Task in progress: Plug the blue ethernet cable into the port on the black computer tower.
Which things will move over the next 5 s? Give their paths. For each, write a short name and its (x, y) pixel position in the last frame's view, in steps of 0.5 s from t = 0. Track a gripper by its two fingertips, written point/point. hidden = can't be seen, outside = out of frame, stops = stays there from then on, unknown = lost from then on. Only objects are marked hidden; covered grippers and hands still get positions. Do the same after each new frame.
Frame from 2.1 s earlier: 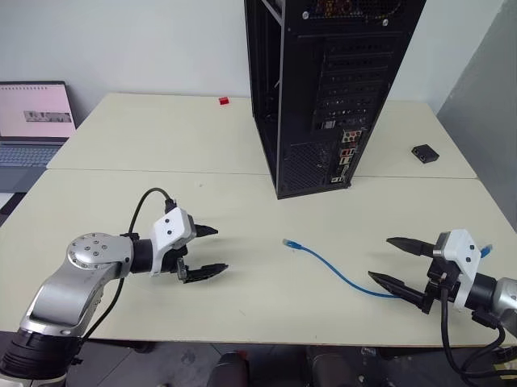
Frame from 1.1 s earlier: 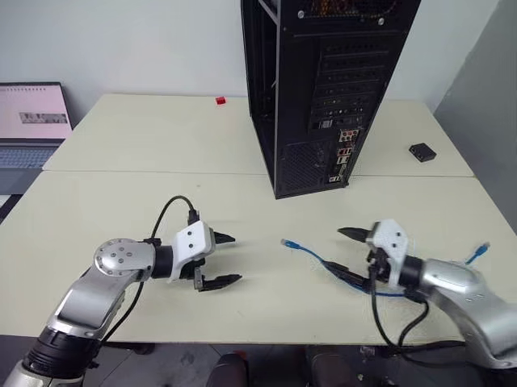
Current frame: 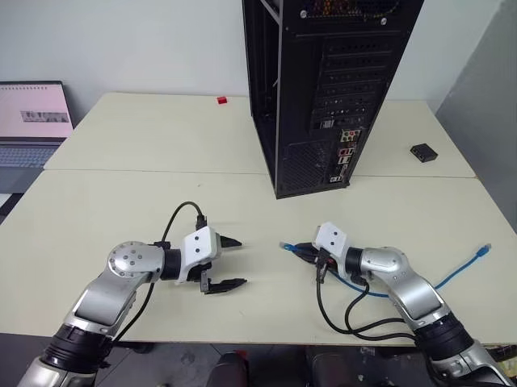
blue ethernet cable: (385, 286) (379, 289) (374, 289) (376, 287) (378, 286) (381, 283) (380, 278) (377, 278) (378, 277) (390, 268) (395, 261)
left gripper: (242, 244)/(247, 280) (257, 244)/(259, 274) (269, 244)/(270, 266) (275, 242)/(275, 258) (281, 241)/(280, 251) (284, 232)/(283, 241) (284, 225)/(283, 233) (284, 223)/(284, 233) (284, 218)/(286, 242) (270, 201)/(282, 232) (273, 196)/(296, 223)
right gripper: (294, 245)/(292, 251) (284, 252)/(282, 258) (278, 254)/(276, 262) (286, 243)/(281, 262) (294, 233)/(286, 261) (293, 229)/(285, 250) (288, 226)/(283, 238) (288, 227)/(285, 233) (295, 222)/(293, 228) (325, 195)/(322, 199) (336, 180)/(333, 184)

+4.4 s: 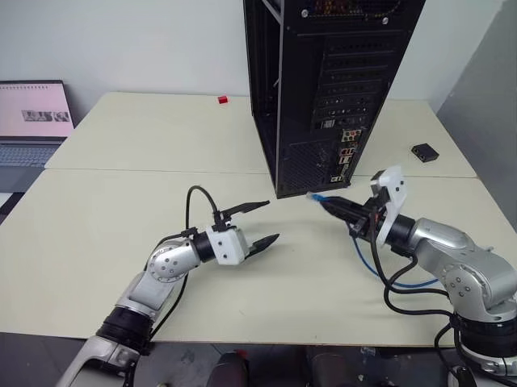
blue ethernet cable: (389, 269) (394, 262) (399, 255) (402, 250) (401, 249) (400, 248) stops
left gripper: (270, 202)/(279, 234) (273, 197)/(293, 225) (275, 193)/(307, 216) (277, 190)/(315, 211) stops
right gripper: (322, 198)/(320, 202) (333, 183)/(330, 187) (345, 168)/(341, 171) (351, 159)/(347, 162) (350, 157)/(346, 161) (349, 156)/(345, 159) (347, 159)/(343, 162) (345, 161)/(341, 164) (345, 158)/(341, 161) stops

